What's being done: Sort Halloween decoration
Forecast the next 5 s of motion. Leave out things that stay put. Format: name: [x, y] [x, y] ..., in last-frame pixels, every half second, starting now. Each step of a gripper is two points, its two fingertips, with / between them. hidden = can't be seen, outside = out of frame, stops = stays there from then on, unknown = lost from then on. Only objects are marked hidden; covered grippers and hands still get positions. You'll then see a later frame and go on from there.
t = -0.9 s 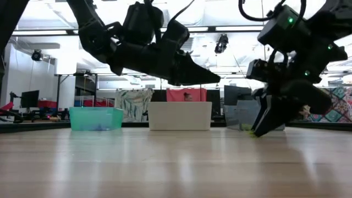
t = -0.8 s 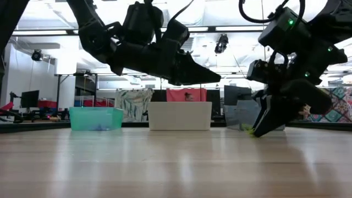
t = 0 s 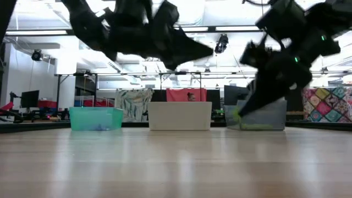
small green Halloween toy: [237, 115] [231, 81] [253, 106] [257, 115] [257, 125] stops
robot's left gripper: [213, 55]/[213, 53] [173, 4]/[172, 1] outside [169, 2]/outside [154, 13]/[153, 10] [105, 38]/[104, 36] [96, 39]/[96, 37] [93, 45]/[92, 44] [92, 47]/[91, 46] [89, 50]/[88, 48] [91, 56]/[90, 55]
robot's right gripper: [240, 115]/[240, 115] [232, 80]/[232, 80] [258, 111]/[258, 111] [258, 116]/[258, 116] [254, 105]/[256, 105] [245, 75]/[245, 76] [253, 39]/[252, 41] [266, 29]/[264, 30] [282, 39]/[280, 40] [278, 57]/[276, 57] [275, 65]/[273, 65]

